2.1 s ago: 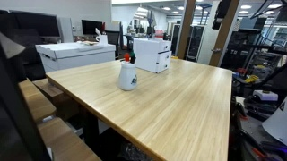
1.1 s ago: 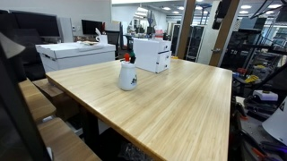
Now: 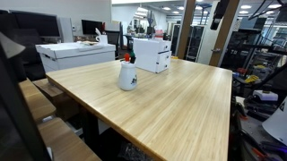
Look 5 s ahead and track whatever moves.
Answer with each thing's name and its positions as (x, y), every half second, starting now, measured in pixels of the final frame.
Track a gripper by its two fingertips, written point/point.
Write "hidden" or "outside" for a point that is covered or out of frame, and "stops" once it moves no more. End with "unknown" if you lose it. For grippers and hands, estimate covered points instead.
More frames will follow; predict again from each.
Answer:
gripper: (213, 29)/(213, 30) (189, 39)/(185, 42) (174, 54)/(168, 59) (177, 64)/(167, 69) (180, 69)/(171, 75) (179, 69)/(171, 75) (181, 61)/(172, 65) (183, 55)/(174, 60) (184, 55)/(174, 59) (182, 50)/(173, 53) (180, 50)/(172, 53)

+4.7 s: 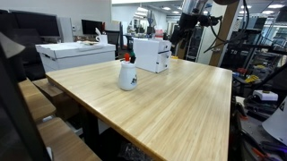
white three-drawer cabinet: (152, 55) (152, 55) (152, 55) (152, 55) (152, 55) (152, 55) (152, 55) (152, 55) (153, 55) (155, 56) (159, 57)
white drawer with black knob: (156, 57) (156, 57) (156, 57) (156, 57) (156, 57) (155, 56) (154, 56) (154, 56) (155, 57) (158, 58) (162, 59)
gripper: (181, 49)/(172, 52) (179, 52)/(172, 56) (177, 53)/(169, 56) (175, 53)/(167, 55) (174, 55)/(166, 58) (171, 56)/(164, 59) (168, 59)/(164, 60) (166, 60)/(165, 60) (167, 60)/(166, 61) (170, 61)/(169, 62) (175, 63)/(173, 63)

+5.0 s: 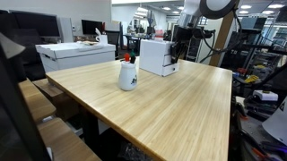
white three-drawer cabinet: (159, 57) (163, 59) (165, 59) (166, 59) (167, 59) (168, 60) stops
white drawer with black knob: (162, 59) (166, 60) (168, 60) (169, 61) (170, 61) (172, 62) (173, 62) (175, 63) (176, 63) stops
gripper: (175, 63)/(173, 63) (180, 64)/(179, 65) (183, 65)/(181, 66) (184, 66)/(182, 66) (185, 65)/(183, 66) (187, 67)/(185, 67) (187, 67)/(185, 68) (190, 68)/(188, 68) (193, 68)/(191, 68) (196, 69)/(194, 70) (196, 69)/(194, 70)

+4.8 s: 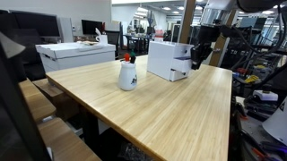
gripper: (196, 69)/(194, 69) (196, 70)/(193, 70) (195, 70)/(193, 71) (195, 71)/(193, 71) (195, 71)/(193, 71) (196, 71)/(192, 71) (200, 68)/(190, 69) (208, 59)/(194, 61) (208, 52)/(197, 53) (201, 52)/(196, 53) (191, 52)/(191, 52)

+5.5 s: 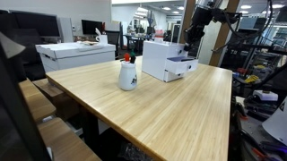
white drawer with black knob: (174, 64) (171, 63) (170, 62) (170, 62) (175, 63) (179, 65) stops
gripper: (186, 51)/(185, 51) (182, 50)/(181, 50) (180, 52)/(179, 52) (181, 62)/(181, 62) (186, 66)/(186, 66) (192, 64)/(192, 64) (195, 60)/(194, 60) (194, 57)/(191, 57) (197, 53)/(190, 57) stops

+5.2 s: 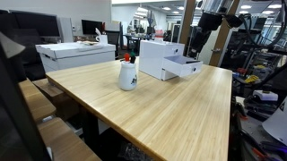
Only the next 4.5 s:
black rectangular eraser: (191, 64) (191, 64) (191, 64) (191, 64) (191, 64) (191, 64) (191, 64) (192, 64) (194, 61) (196, 59)
gripper: (198, 53)/(192, 57) (193, 53)/(189, 58) (188, 54)/(185, 59) (186, 58)/(183, 63) (186, 60)/(183, 65) (185, 63)/(183, 67) (183, 64)/(182, 66) (183, 64)/(182, 64) (184, 61)/(183, 62) (186, 60)/(186, 61)

